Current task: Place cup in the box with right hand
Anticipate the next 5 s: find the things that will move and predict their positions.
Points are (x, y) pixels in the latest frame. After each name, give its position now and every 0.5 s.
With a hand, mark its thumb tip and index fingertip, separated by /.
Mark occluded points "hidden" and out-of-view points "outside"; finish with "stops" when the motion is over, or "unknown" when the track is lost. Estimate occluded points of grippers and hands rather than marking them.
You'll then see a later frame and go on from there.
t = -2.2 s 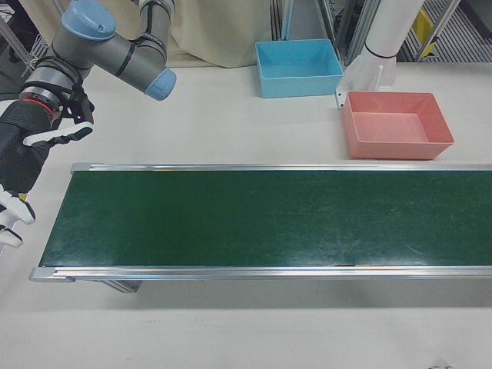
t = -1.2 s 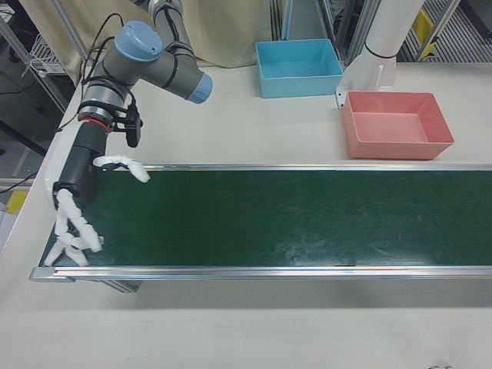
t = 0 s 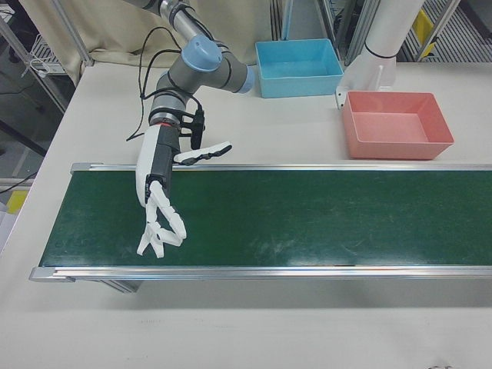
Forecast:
white five-fingered robot hand: (231, 145)/(184, 237) (225, 140)/(178, 229) (219, 135)/(173, 221) (215, 130)/(169, 214) (219, 128)/(174, 207) (223, 126)/(178, 200) (230, 130)/(188, 200) (254, 165)/(221, 227) (277, 196)/(252, 251) (292, 172)/(267, 234) (299, 141)/(274, 220)

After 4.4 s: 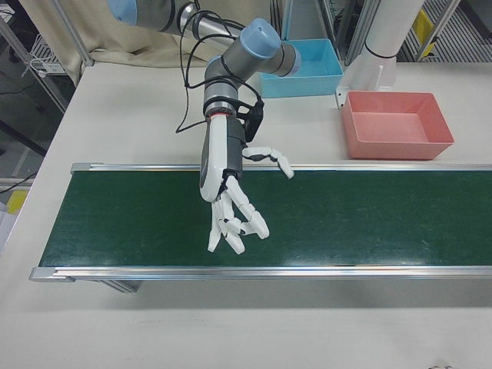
white five-fingered robot hand: (291, 177)/(266, 236) (298, 146)/(273, 222) (302, 127)/(277, 214) (303, 127)/(277, 214) (308, 134)/(286, 222) (315, 142)/(298, 232) (322, 151)/(309, 243) (322, 157)/(310, 244) (319, 163)/(305, 242) (320, 167)/(305, 243) (322, 169)/(308, 245)

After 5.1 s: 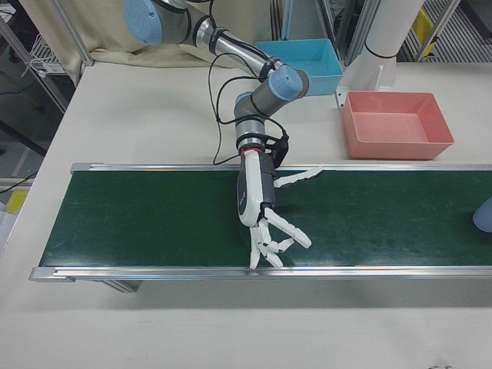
blue plastic cup: (490, 209) (481, 209) (470, 208) (458, 208) (445, 208) (429, 208) (411, 208) (393, 208) (378, 208) (363, 208) (348, 207)
white five-fingered robot hand: (322, 169)/(309, 246) (321, 170)/(306, 248) (320, 172)/(304, 249) (321, 173)/(304, 250) (323, 173)/(307, 249) (325, 174)/(309, 249) (327, 173)/(311, 248) (328, 173)/(313, 248) (330, 174)/(315, 247) stops

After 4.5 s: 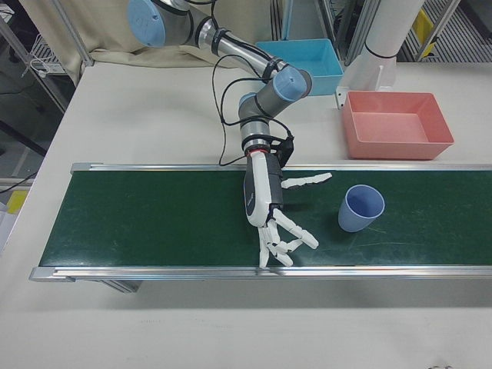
blue plastic cup: (361, 208) (346, 207) (331, 207) (316, 207) (341, 173) (366, 138) (391, 103) (413, 89) (426, 87) (420, 105) (415, 124)
white five-fingered robot hand: (331, 175)/(317, 247) (332, 175)/(319, 246) (333, 175)/(320, 246) (334, 175)/(322, 245) (360, 145)/(356, 207) (387, 114)/(392, 167) (413, 84)/(427, 127) (430, 68)/(445, 116) (441, 57)/(456, 108) (436, 55)/(456, 105) (432, 53)/(455, 102)

